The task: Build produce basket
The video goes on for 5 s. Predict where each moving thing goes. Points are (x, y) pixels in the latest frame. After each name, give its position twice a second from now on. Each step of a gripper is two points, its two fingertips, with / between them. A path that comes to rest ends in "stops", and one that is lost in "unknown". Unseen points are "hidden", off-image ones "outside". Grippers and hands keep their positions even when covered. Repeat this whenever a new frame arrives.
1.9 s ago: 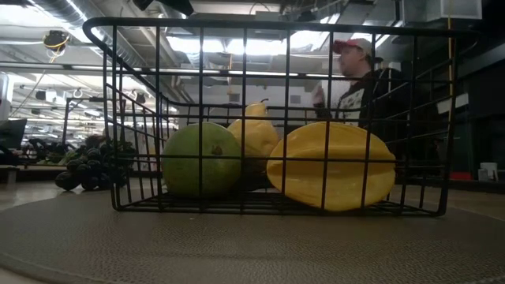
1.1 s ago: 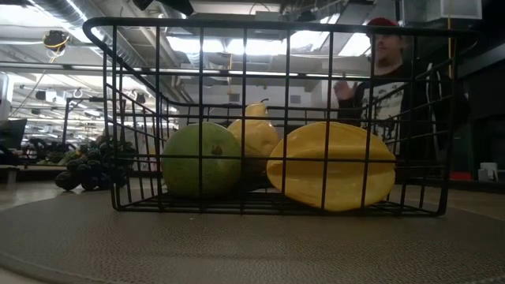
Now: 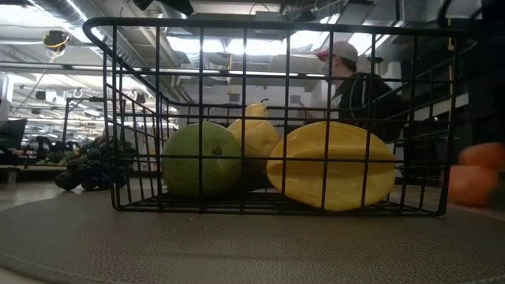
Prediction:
orange cluster with leaves: (478, 175) (458, 174) stops
robot's left gripper: (195, 5)/outside (195, 6)/outside (148, 37)/(136, 18) outside (47, 88)/(49, 85) (76, 94)/(82, 93) (88, 99)/(96, 96) (105, 124)/(115, 120) (110, 146)/(119, 140) (105, 167)/(114, 162) (105, 168)/(113, 164)

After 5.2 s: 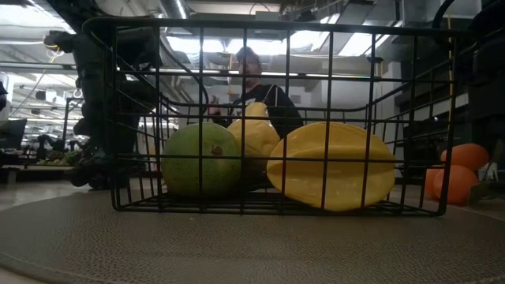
dark grape bunch: (103, 166) (102, 165) (100, 164) (99, 163) (88, 142) (131, 79) (187, 6) (194, 23) (206, 60) (232, 140) (232, 140)
green mango: (201, 160) (201, 160) (201, 160) (201, 160) (201, 160) (201, 160) (201, 160) (201, 160) (199, 160) (186, 159) (186, 159)
yellow pear: (252, 140) (252, 140) (252, 140) (252, 140) (252, 140) (252, 140) (252, 140) (252, 140) (256, 141) (275, 147) (275, 147)
robot's left gripper: (105, 168)/(114, 164) (86, 171)/(101, 170) (78, 176)/(92, 177) (81, 177)/(85, 177) (98, 128)/(98, 129) (142, 66)/(142, 66) outside outside (212, 26)/(210, 14) (204, 34)/(201, 18) outside

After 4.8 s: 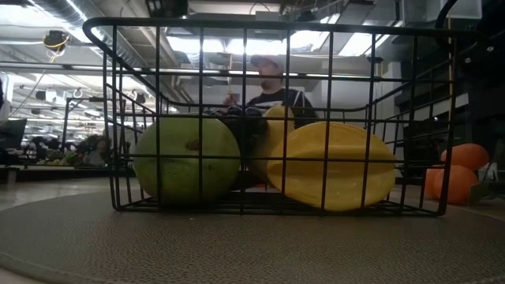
robot's left gripper: (186, 0)/outside (14, 10)/outside outside outside outside outside outside outside outside outside outside

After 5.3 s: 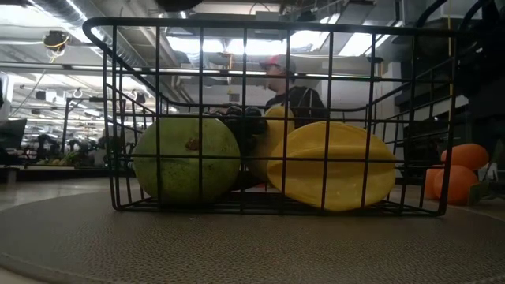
long purple eggplant: (178, 1) (226, 2) (234, 3) (237, 3) (291, 72) (328, 122) stops
robot's left gripper: outside outside outside outside outside outside (224, 4)/outside (207, 31)/(211, 20) (199, 51)/(204, 44) (175, 64)/(178, 59) (174, 63)/(178, 59)

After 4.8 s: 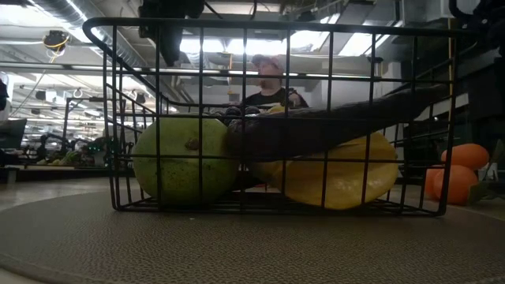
orange cluster with leaves: (458, 174) (458, 174) (458, 174) (458, 174) (457, 174) (455, 172) (451, 169) (447, 117) (408, 62) hidden hidden
robot's left gripper: (174, 63)/(178, 59) (163, 65)/(166, 61) (132, 48)/(134, 42) (116, 47)/(119, 42) (103, 69)/(106, 65) (103, 70)/(106, 66) (103, 70)/(106, 66) (103, 70)/(106, 66) (103, 70)/(106, 66) (103, 70)/(106, 66) (129, 62)/(131, 58)
robot's right gripper: outside outside outside outside (496, 197)/outside (490, 207)/(497, 201) (488, 206)/(488, 206) (492, 117)/(492, 117) (435, 76)/(435, 76) (361, 18)/(361, 18) outside

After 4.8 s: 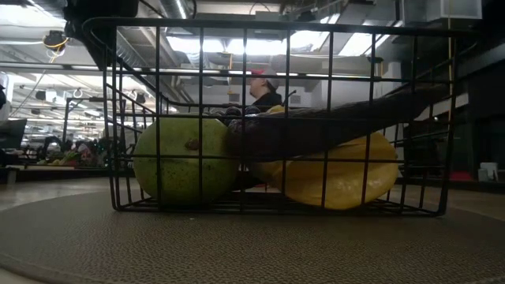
long purple eggplant: (328, 126) (328, 126) (328, 126) (328, 126) (328, 126) (328, 126) (328, 126) (331, 128) (339, 132) stops
orange cluster with leaves: hidden hidden hidden hidden hidden hidden hidden (284, 103) (294, 113) stops
yellow pear: (275, 147) (275, 147) (275, 147) (275, 147) (275, 147) (275, 147) (275, 147) (273, 158) stops
yellow starfruit: (335, 167) (335, 167) (335, 167) (335, 167) (335, 167) (335, 167) (335, 167) (353, 168) (365, 169) stops
robot's left gripper: (109, 69)/(112, 65) (141, 34)/(141, 24) (183, 4)/outside (183, 5)/outside (183, 6)/outside (183, 6)/outside (183, 6)/outside (183, 6)/outside (182, 7)/outside stops
robot's right gripper: outside outside outside outside outside outside outside (321, 4)/(319, 9) outside (302, 7)/(307, 10) (284, 55)/(287, 59)

